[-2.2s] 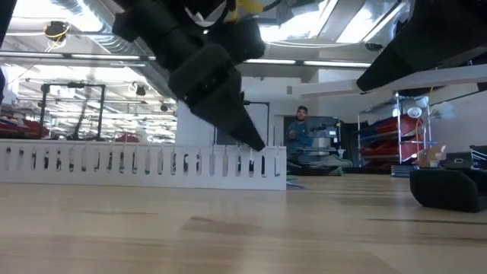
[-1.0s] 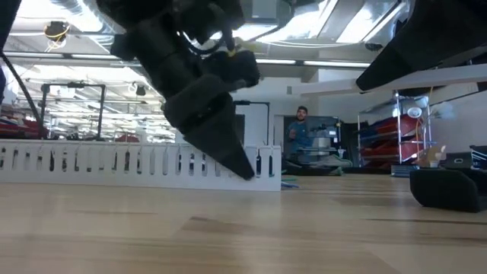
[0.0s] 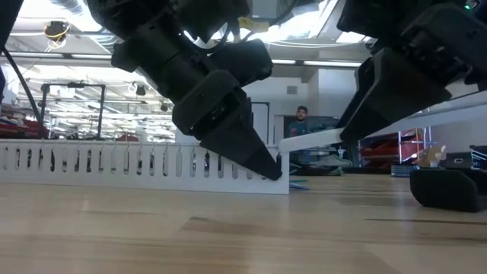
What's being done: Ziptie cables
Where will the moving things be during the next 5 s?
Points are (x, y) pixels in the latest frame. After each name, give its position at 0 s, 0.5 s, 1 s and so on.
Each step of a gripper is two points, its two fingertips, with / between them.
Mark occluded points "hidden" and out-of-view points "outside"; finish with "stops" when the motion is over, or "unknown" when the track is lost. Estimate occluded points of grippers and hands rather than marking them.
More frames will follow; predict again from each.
long white duct cover: (388, 128) (382, 139) (376, 151) (371, 157) (368, 156) (366, 156) (364, 154) (356, 157) (357, 151) stops
robot's left gripper: (273, 171)/(276, 176) (273, 172)/(275, 177) (274, 171)/(275, 177) (273, 172)/(273, 178) (272, 173)/(272, 178) (224, 155)/(211, 157) (234, 171)/(227, 174) (237, 171)/(230, 174) stops
robot's right gripper: (347, 141)/(340, 137) (344, 154)/(336, 148) (329, 161)/(321, 159) (312, 157)/(306, 157) (303, 152)/(299, 154) (307, 156)/(303, 156) (306, 154)/(302, 155) (290, 154)/(287, 157) (305, 149)/(299, 151) (301, 156)/(296, 155) (294, 163)/(291, 160)

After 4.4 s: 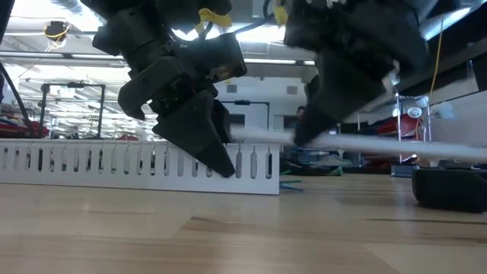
white slotted cable duct: (140, 165) (141, 165) (141, 165) (145, 165) (145, 166) (145, 166) (145, 165) (143, 165) (142, 165) (137, 165) (129, 165)
long white duct cover: (359, 144) (358, 147) (357, 151) (365, 139) (368, 146) (366, 153) (362, 156) (357, 157) (355, 155) (349, 153) (338, 152)
green and blue cables: (154, 178) (155, 178) (156, 178) (158, 178) (159, 178) (161, 179) (161, 179) (158, 178) (157, 178) (152, 178) (144, 178)
robot's left gripper: (236, 171)/(230, 175) (237, 170)/(229, 175) (242, 167)/(235, 171) (239, 175)/(234, 179) (240, 176)/(234, 180) (243, 175)/(237, 178) (245, 173)/(241, 176) (242, 164)/(233, 166) (246, 118)/(242, 111) (231, 169)/(227, 173) (220, 174)/(212, 178)
robot's right gripper: (298, 141)/(293, 144) (296, 161)/(292, 158) (287, 162)/(285, 162) (305, 145)/(300, 141) (321, 149)/(312, 154) (320, 150)/(310, 160) (299, 163)/(295, 166) (287, 161)/(284, 163) (288, 161)/(285, 163) (286, 160)/(283, 162) (259, 148)/(261, 152)

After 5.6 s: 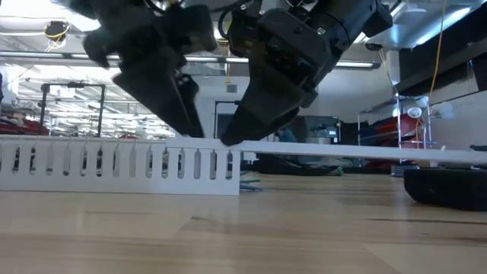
white slotted cable duct: (120, 164) (120, 164) (120, 164) (121, 164) (121, 165) (122, 165) (123, 165) (125, 165) (131, 165) (139, 166) (141, 166)
long white duct cover: (326, 150) (327, 150) (327, 150) (323, 151) (314, 148) (309, 146) (307, 146) (305, 146) (300, 143) stops
green and blue cables: (134, 178) (134, 178) (134, 178) (135, 178) (136, 178) (137, 179) (138, 179) (139, 179) (145, 179) (152, 180) (154, 180)
robot's left gripper: (202, 139)/(190, 134) (157, 144)/(136, 144) (167, 166)/(151, 168) (171, 172)/(159, 176) (173, 171)/(159, 175) (181, 171)/(162, 171) (134, 154)/(107, 155) (126, 171)/(104, 174) (140, 163)/(119, 164) (149, 173)/(131, 175) (154, 172)/(133, 172)
robot's right gripper: (230, 150)/(235, 155) (232, 152)/(237, 156) (234, 153)/(238, 157) (224, 147)/(229, 153) (194, 145)/(204, 154) (185, 141)/(197, 151) (191, 146)/(202, 154) (190, 145)/(201, 154) (173, 125)/(186, 138) (161, 140)/(177, 151) (166, 146)/(181, 156)

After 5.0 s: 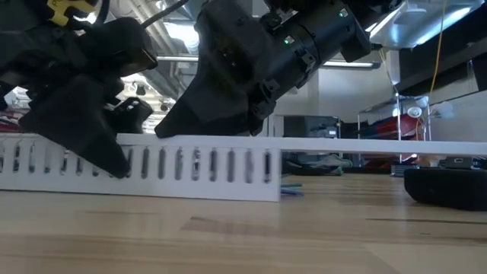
white slotted cable duct: (141, 166) (128, 164) (131, 166) (131, 166) (131, 166) (134, 166) (137, 164) (139, 162) (141, 161) (149, 163) (174, 163)
long white duct cover: (301, 145) (301, 146) (301, 145) (300, 145) (299, 144) (300, 144) (306, 145) (309, 145) (306, 144) (294, 140) (291, 139)
green and blue cables: (154, 180) (144, 177) (146, 180) (146, 180) (146, 180) (149, 180) (150, 177) (151, 176) (153, 175) (161, 177) (181, 178)
robot's left gripper: (150, 171)/(127, 172) (137, 167)/(113, 169) (123, 148)/(81, 144) (89, 171)/(37, 175) (100, 174)/(69, 175) (103, 172)/(72, 172) (107, 169)/(79, 168) (110, 167)/(84, 165) (110, 166)/(83, 164) (119, 173)/(93, 171) (154, 177)/(133, 175)
robot's right gripper: (166, 146)/(181, 156) (165, 147)/(180, 156) (165, 147)/(180, 156) (164, 146)/(179, 156) (153, 140)/(167, 151) (148, 135)/(161, 146) (214, 113)/(220, 127) (188, 152)/(203, 153) (181, 140)/(193, 144) (156, 141)/(173, 149) (132, 145)/(154, 154)

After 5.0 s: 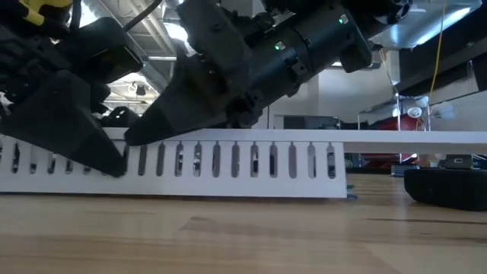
white slotted cable duct: (174, 163) (175, 165) (177, 167) (177, 168) (179, 168) (180, 168) (183, 168) (186, 168) (186, 168) stops
green and blue cables: (181, 178) (184, 180) (186, 182) (187, 182) (188, 182) (190, 182) (192, 182) (195, 182) stops
robot's left gripper: (153, 177)/(132, 175) (160, 174)/(139, 172) (157, 167)/(125, 162) (78, 133)/(32, 124) (86, 157)/(49, 154) (88, 149)/(57, 143) (99, 143)/(60, 140) (117, 153)/(76, 156) (122, 159)/(92, 162) (122, 157)/(91, 158) (123, 158)/(94, 159)
robot's right gripper: (134, 144)/(155, 154) (126, 143)/(148, 152) (144, 164)/(170, 168) (157, 135)/(179, 146) (152, 128)/(176, 142) (151, 149)/(177, 158) (152, 150)/(177, 159) (151, 150)/(177, 158) (155, 152)/(175, 158) (135, 149)/(157, 156) (104, 150)/(130, 157)

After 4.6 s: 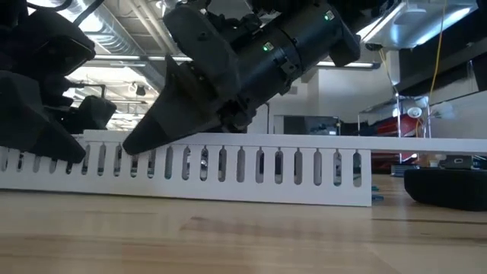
white slotted cable duct: (188, 167) (190, 167) (192, 167) (193, 167) (193, 167) (193, 167) (193, 167) (198, 167) (205, 167) (212, 168) (215, 169)
long white duct cover: (285, 141) (286, 141) (287, 142) (287, 142) (288, 142) (289, 143) (287, 143) (275, 141) (266, 140) (270, 141) (274, 142)
green and blue cables: (196, 180) (198, 181) (200, 181) (201, 181) (201, 181) (201, 181) (201, 181) (204, 181) (209, 181) (216, 182) (218, 183)
robot's left gripper: (123, 155)/(92, 156) (123, 158)/(94, 159) (136, 161)/(103, 161) (119, 118)/(82, 109) (94, 151)/(50, 151) (93, 165)/(58, 168) (93, 163)/(59, 166) (97, 160)/(64, 160) (107, 170)/(75, 172) (114, 169)/(68, 166) (71, 154)/(15, 154)
robot's right gripper: (131, 145)/(153, 153) (103, 150)/(130, 156) (109, 162)/(142, 168) (160, 125)/(180, 134) (159, 138)/(181, 147) (158, 146)/(179, 152) (151, 150)/(171, 155) (126, 142)/(149, 150) (103, 148)/(129, 156) (107, 159)/(139, 165) (124, 166)/(153, 170)

